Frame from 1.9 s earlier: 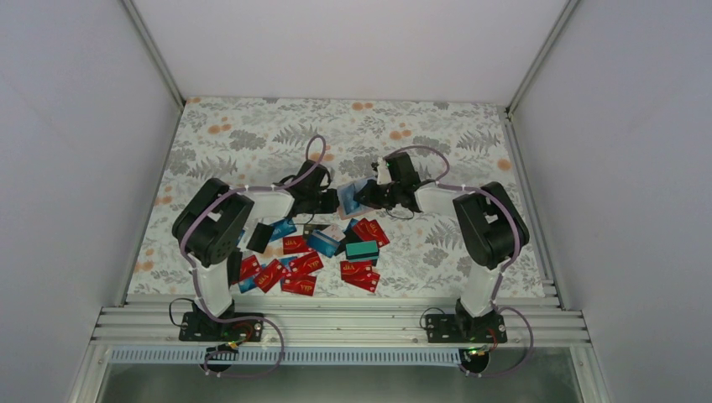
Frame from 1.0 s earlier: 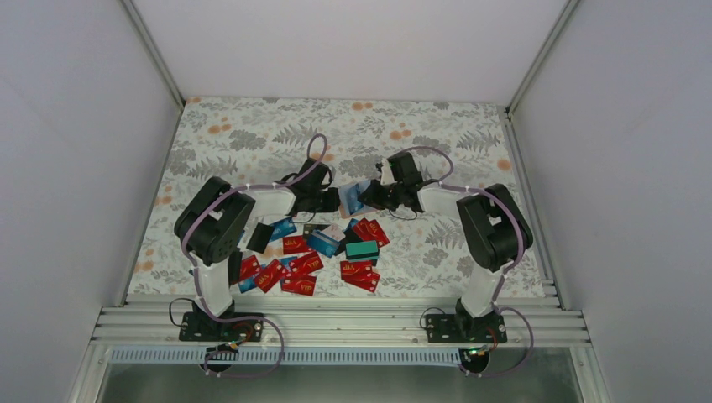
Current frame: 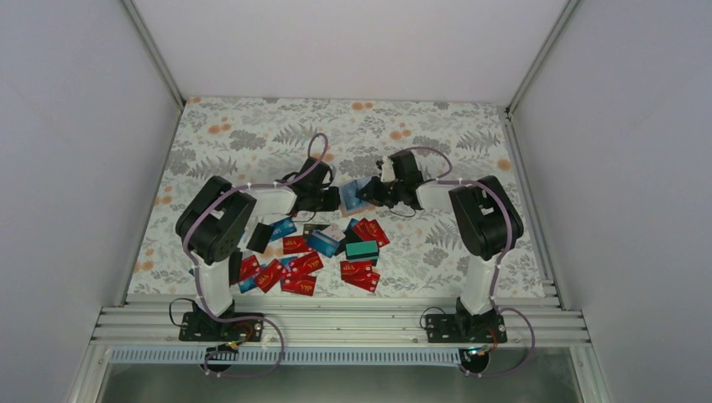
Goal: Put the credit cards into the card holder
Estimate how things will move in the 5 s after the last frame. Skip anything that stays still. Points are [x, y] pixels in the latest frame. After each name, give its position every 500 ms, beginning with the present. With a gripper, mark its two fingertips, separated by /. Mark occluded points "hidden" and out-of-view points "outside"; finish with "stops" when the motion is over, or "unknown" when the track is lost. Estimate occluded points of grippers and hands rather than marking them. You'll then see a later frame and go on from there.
robot's left gripper: [338, 203]/[340, 203] [339, 203]/[341, 203] [339, 203]/[341, 203] [331, 201]/[333, 201] [341, 173]/[343, 173] [347, 176]/[349, 177] [348, 184]/[349, 185] [343, 189]/[344, 189] [333, 189]/[336, 189] [314, 209]/[319, 210] [327, 227]/[330, 228]
robot's right gripper: [356, 195]/[357, 195] [354, 199]/[359, 201] [357, 195]/[370, 198] [360, 202]/[371, 204] [367, 209]/[370, 210] [361, 218]/[363, 218] [357, 213]/[359, 213] [356, 215]/[357, 216] [357, 217]/[358, 217] [369, 199]/[370, 199] [366, 196]/[367, 196]

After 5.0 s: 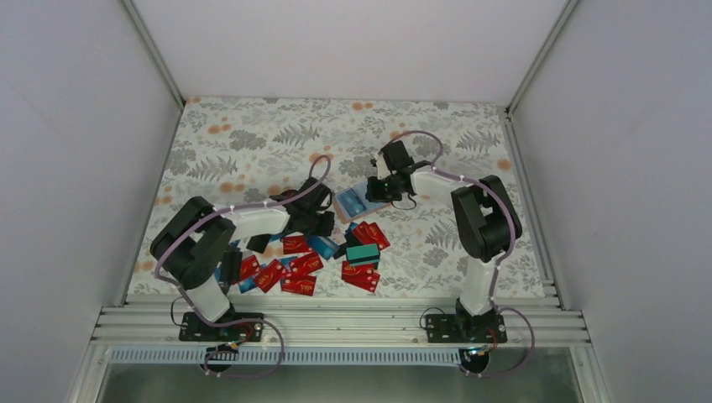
robot's left gripper: [328, 227]/[331, 227] [336, 218]/[338, 219] [338, 216]/[341, 216] [338, 216]/[341, 217] [336, 216]/[338, 216] [319, 207]/[329, 209] [299, 248]/[313, 247] [304, 245]/[311, 244] [307, 239]/[314, 238] stops
robot's right gripper: [367, 196]/[368, 196] [367, 199]/[368, 199] [364, 201]/[365, 201] [360, 205]/[361, 204] [357, 196]/[358, 196] [357, 201]/[362, 201] [339, 233]/[346, 232] [337, 242]/[344, 241] stops

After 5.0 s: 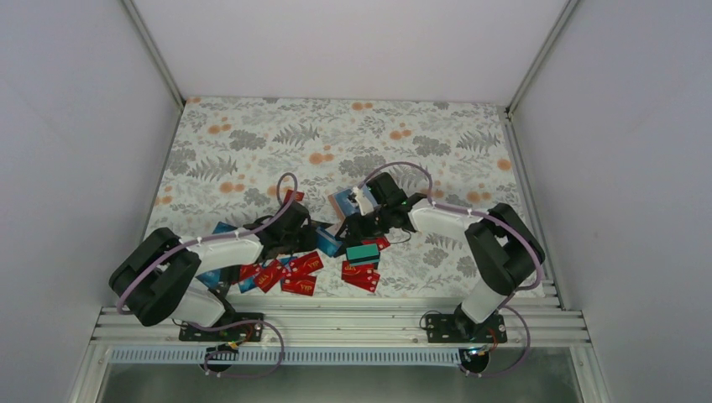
blue card with pale stripe: [326, 243] [326, 242] [326, 242] [324, 243] [321, 241] [325, 221] [350, 182] [360, 170] [360, 162] [361, 154] [359, 156]
robot's left gripper: [310, 239]/[316, 238] [310, 239]/[316, 238] [310, 239]/[317, 238] [310, 239]/[317, 238] [304, 244]/[311, 243] [297, 216]/[306, 215] [304, 185]/[314, 184] [331, 170]/[338, 171] [343, 165]/[349, 165] [348, 163]/[353, 164] [354, 161]/[356, 161]
robot's right gripper: [336, 238]/[346, 238] [336, 243]/[346, 243] [334, 243]/[343, 244] [335, 245]/[340, 246] [334, 247]/[335, 247] [334, 226]/[335, 226] [364, 187]/[365, 187] [374, 178]/[374, 179] [374, 171]/[375, 171] stops

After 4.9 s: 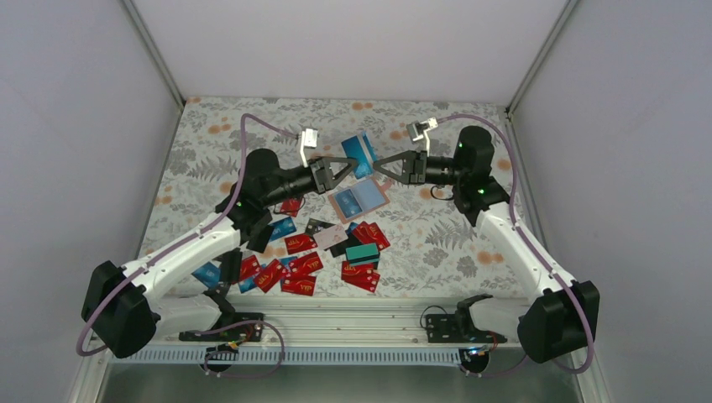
blue card with pale stripe: [359, 155] [354, 167] [349, 193] [353, 198] [352, 203] [352, 205] [352, 203] [351, 199] [349, 204] stops
robot's left gripper: [354, 161]/[356, 162] [350, 165]/[350, 165] [348, 194]/[348, 194] [352, 201]/[353, 201] [349, 207]/[349, 207] [350, 209]/[350, 208] [349, 203]/[349, 203] stops

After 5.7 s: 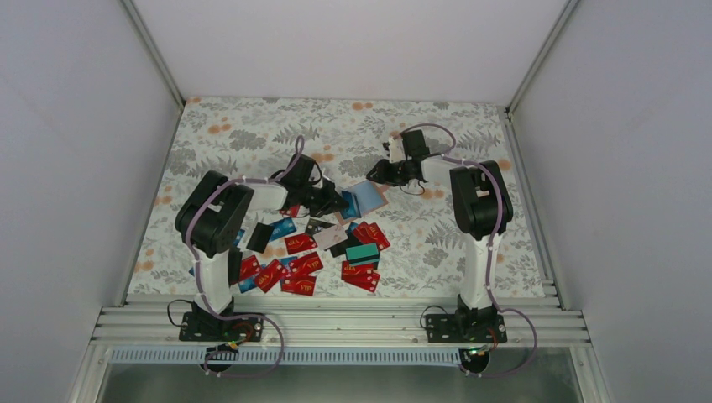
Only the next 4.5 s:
open card holder with clear pockets: [360, 200] [358, 203] [357, 203] [351, 205] [348, 204] [348, 204] [346, 204] [341, 206] stops
blue VIP card: [349, 205] [347, 207] [346, 207] [339, 207] [336, 206] [336, 205] [334, 205] [329, 206] stops
robot's left gripper: [348, 206]/[348, 206] [351, 201]/[351, 201] [348, 204]/[349, 204] [348, 203]/[348, 202] [354, 203]/[354, 203] [357, 204]/[358, 204] [354, 205]/[362, 201] [339, 206]/[362, 198] [311, 200]/[339, 197] [307, 201]/[332, 200]
robot's right gripper: [367, 178]/[373, 179] [365, 179]/[371, 180] [366, 180]/[371, 181] [368, 189]/[373, 190] [367, 191]/[372, 192] [367, 191]/[372, 192] [367, 192]/[372, 192] [365, 192]/[370, 192] [363, 191]/[368, 192] [355, 205]/[359, 206]

